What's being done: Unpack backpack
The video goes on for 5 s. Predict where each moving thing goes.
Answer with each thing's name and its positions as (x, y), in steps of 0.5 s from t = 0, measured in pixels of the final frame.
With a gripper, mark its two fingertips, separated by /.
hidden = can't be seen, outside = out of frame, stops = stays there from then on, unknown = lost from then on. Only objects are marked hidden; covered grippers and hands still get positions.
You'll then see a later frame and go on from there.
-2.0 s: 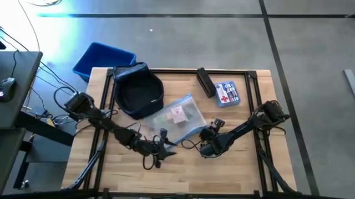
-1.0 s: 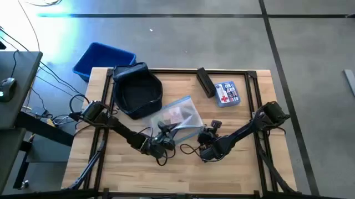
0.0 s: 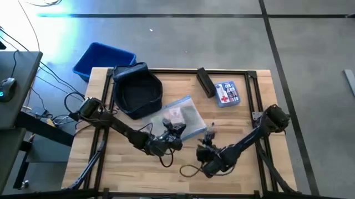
left gripper: (185, 124)/(186, 126) (187, 129)/(187, 130) (187, 134)/(187, 136) (187, 135)/(187, 137) (186, 136)/(187, 138) (186, 137)/(186, 139) (182, 126)/(185, 132) (179, 116)/(183, 125) stops
right gripper: (199, 139)/(207, 137) (195, 132)/(203, 128) (192, 123)/(198, 117) (193, 122)/(197, 118) (194, 122)/(197, 119) (195, 121)/(196, 119) (195, 121)/(196, 119) (195, 121)/(196, 119) (195, 129)/(198, 127) (187, 131)/(190, 129) (181, 127)/(183, 124)

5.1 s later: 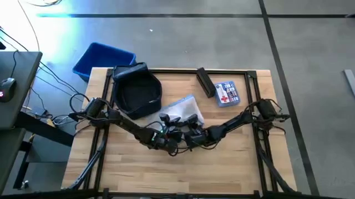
clear zip pouch with blue trim: (175, 120) (173, 118) (171, 118) (170, 119) (173, 122) (175, 125) (177, 125) (176, 125) (172, 123) (167, 120) (166, 119)
left gripper: (180, 117)/(183, 122) (180, 118)/(183, 122) (179, 118)/(182, 122) (177, 118)/(180, 121) (180, 123)/(182, 126) (183, 128)/(184, 129) (180, 123)/(181, 125) (179, 123)/(180, 125) (176, 123)/(178, 125) stops
right gripper: (180, 125)/(183, 123) (176, 122)/(178, 120) (172, 120)/(174, 117) (172, 123)/(174, 119) (172, 128)/(174, 123) (171, 132)/(173, 127) (175, 139)/(176, 132) (171, 138)/(172, 132) (168, 134)/(169, 129) (165, 128)/(167, 124) (166, 125)/(168, 122)

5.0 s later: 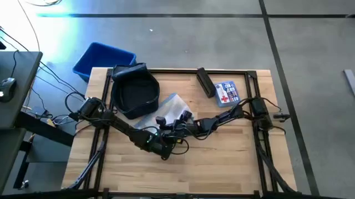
pink playing card box: hidden hidden (210, 120) (199, 102) (189, 96) stops
left gripper: (174, 123)/(176, 125) (173, 121)/(174, 123) (171, 120)/(173, 121) (172, 120)/(173, 121) (172, 120)/(174, 122) (173, 121)/(174, 122) (175, 124)/(177, 126) (179, 128)/(180, 130) stops
right gripper: (166, 125)/(168, 122) (192, 127)/(195, 124) (212, 124)/(215, 121) (200, 106)/(203, 103) (189, 100)/(193, 95) (187, 113)/(192, 107) (188, 138)/(190, 136) (181, 136)/(182, 134) (175, 132)/(177, 130) (171, 125)/(173, 121) (170, 123)/(173, 119)

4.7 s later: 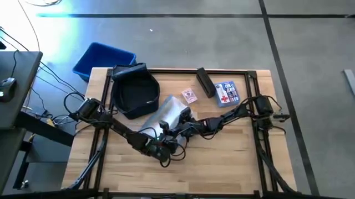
dark calculator: hidden hidden hidden hidden hidden hidden (177, 127) (192, 132) (214, 101) (225, 90) (224, 90)
left gripper: (179, 128)/(180, 130) (175, 128)/(178, 130) (162, 123)/(169, 121) (157, 107)/(161, 112) (157, 107)/(163, 114) (159, 110)/(162, 114) (157, 112)/(159, 114) stops
right gripper: (170, 122)/(172, 118) (170, 124)/(173, 120) (170, 127)/(173, 122) (169, 124)/(171, 119) (168, 122)/(170, 117) (169, 122)/(171, 119) (177, 129)/(179, 127) (195, 133)/(197, 130) (217, 103)/(219, 100) (227, 91)/(228, 88) (228, 89)/(229, 86)

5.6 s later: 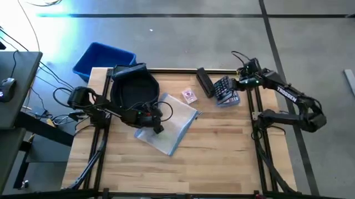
left gripper: (156, 112)/(158, 114) (156, 112)/(158, 114) (156, 112)/(158, 114) (156, 112)/(159, 116) (156, 112)/(160, 118) (161, 123)/(164, 129) (166, 135)/(168, 141) (171, 146)/(171, 153) (177, 141)/(177, 143) (161, 135)/(162, 137) (157, 130)/(158, 132)
right gripper: (229, 86)/(230, 83) (233, 89)/(233, 85) (236, 92)/(235, 86) (225, 109)/(225, 103) (214, 126)/(214, 120) (199, 129)/(200, 124) (185, 132)/(186, 128) (171, 134)/(172, 132) (175, 131)/(176, 128) (169, 142)/(169, 137) (164, 141)/(164, 135)

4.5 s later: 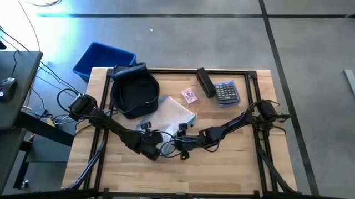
small clear packet with green contents: hidden hidden hidden hidden (194, 141) (206, 109) (204, 102) (204, 107) stops
left gripper: (161, 135)/(162, 137) (157, 130)/(158, 132) (160, 130)/(161, 132) (160, 130)/(161, 131) (159, 128)/(160, 129) (156, 122)/(161, 125) (155, 121)/(161, 122) (155, 121)/(161, 122) (155, 121)/(161, 122) (152, 125)/(159, 129) (150, 128)/(157, 134)
right gripper: (169, 142)/(169, 137) (164, 141)/(164, 135) (164, 141)/(165, 138) (172, 142)/(173, 139) (195, 142)/(196, 140) (207, 113)/(209, 112) (203, 106)/(207, 104) (195, 118)/(200, 114) (180, 144)/(180, 138) (177, 140)/(178, 136) (176, 138)/(176, 134)

